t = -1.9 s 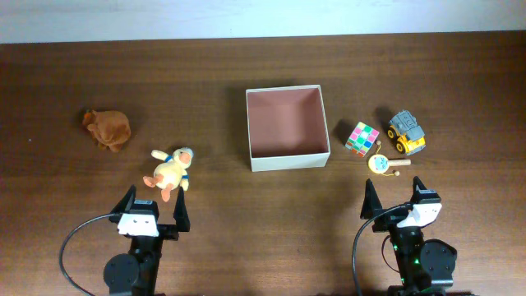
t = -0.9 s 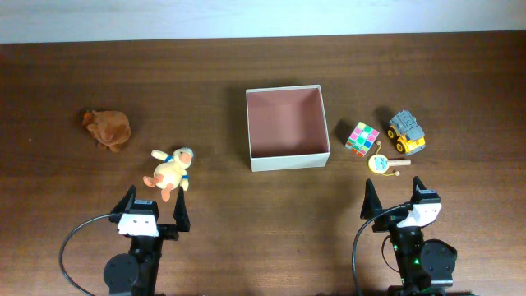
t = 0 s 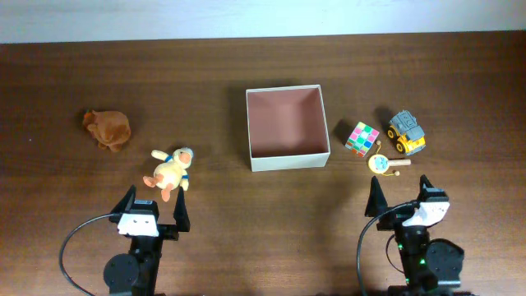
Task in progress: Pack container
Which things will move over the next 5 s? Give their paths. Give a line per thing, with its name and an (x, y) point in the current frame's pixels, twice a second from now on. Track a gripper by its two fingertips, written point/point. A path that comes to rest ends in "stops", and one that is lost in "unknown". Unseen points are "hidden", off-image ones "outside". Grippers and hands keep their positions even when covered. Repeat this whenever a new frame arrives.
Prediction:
robot's right gripper: (375, 178)/(418, 177) (392, 136)/(441, 138) (388, 97)/(436, 100) (439, 96)/(481, 113) (421, 102)/(461, 101) (396, 114)/(427, 108) (385, 131)/(413, 127) (385, 136)/(414, 133) (398, 128)/(428, 124) (389, 138)/(418, 135) (391, 137)/(415, 135)

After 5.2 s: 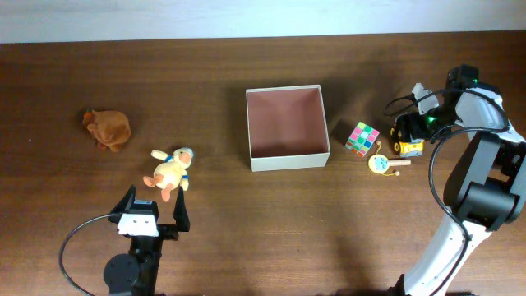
yellow and grey toy truck: (408, 135) (411, 130) (414, 126) (417, 122) (358, 112) (298, 102) (251, 95) (258, 101) (265, 107) (265, 117) (265, 117)
robot's right gripper: (394, 138)/(420, 136) (398, 138)/(418, 136) (398, 137)/(414, 135) (403, 123)/(419, 123) (380, 82)/(391, 83) (290, 90)/(297, 85) (239, 102)/(255, 94) (254, 104)/(272, 101) (253, 109)/(272, 106) (252, 108)/(276, 105) (255, 104)/(276, 101)

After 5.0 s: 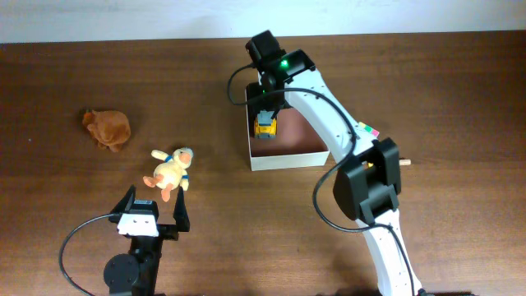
robot's right gripper: (255, 106)/(276, 102) (278, 97)/(291, 95) (280, 110)/(291, 109) (278, 115)/(289, 114) (271, 113)/(281, 111) (285, 116)/(297, 115) (280, 106)/(308, 104) (332, 81)/(371, 89) (349, 115)/(383, 129) (343, 129)/(375, 146) (343, 134)/(368, 148)

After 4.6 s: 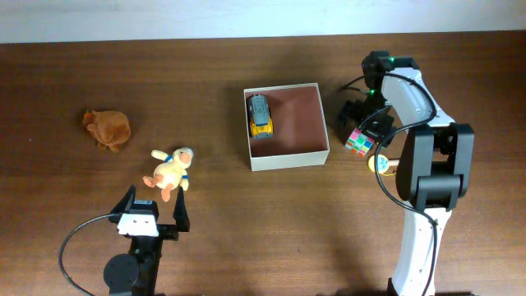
multicoloured puzzle cube: (362, 139) (361, 139) (360, 140) (362, 136) (362, 123) (323, 99) (298, 106) (297, 112) stops
robot's right gripper: (342, 131)/(373, 148) (344, 135)/(367, 147) (347, 135)/(367, 142) (351, 137)/(369, 140) (349, 119)/(368, 123) (306, 90)/(324, 91) (276, 104)/(295, 101) (290, 103)/(309, 99) (290, 100)/(317, 93) (286, 104)/(297, 102) (273, 104)/(277, 104)

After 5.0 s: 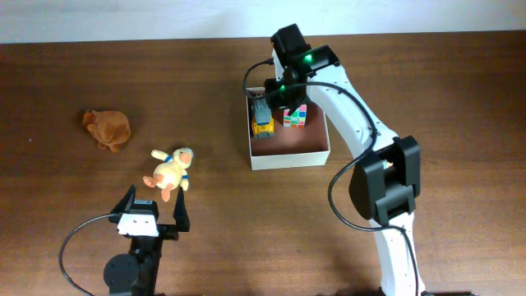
multicoloured puzzle cube: (295, 114) (296, 114) (300, 112) (306, 111) stops
robot's right gripper: (273, 104)/(277, 104) (271, 113)/(275, 112) (280, 115)/(284, 115) (286, 106)/(290, 106) (284, 108)/(290, 107) (280, 93)/(318, 85) (336, 76)/(377, 79) (410, 106)/(459, 123) (404, 158)/(432, 188) (391, 152)/(410, 184) (391, 136)/(409, 166)

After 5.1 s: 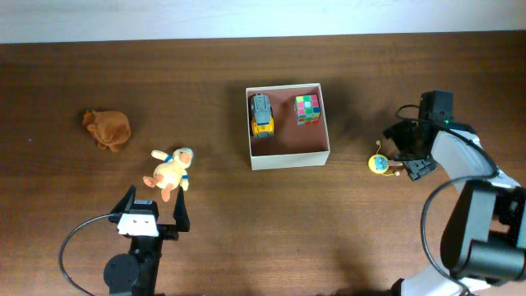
yellow rattle drum with wooden handle: (385, 163) (385, 163) (385, 163) (387, 165) (388, 167) (381, 166) (381, 166) (381, 166) (381, 166) (379, 156) (382, 129)
robot's right gripper: (390, 138)/(409, 168) (390, 150)/(402, 169) (393, 158)/(403, 167) (397, 153)/(404, 157) (386, 153)/(402, 161) (378, 157)/(386, 166) (382, 149)/(390, 156) (383, 159)/(390, 164) (384, 157)/(387, 159) (382, 148)/(385, 150) (386, 112)/(388, 114)

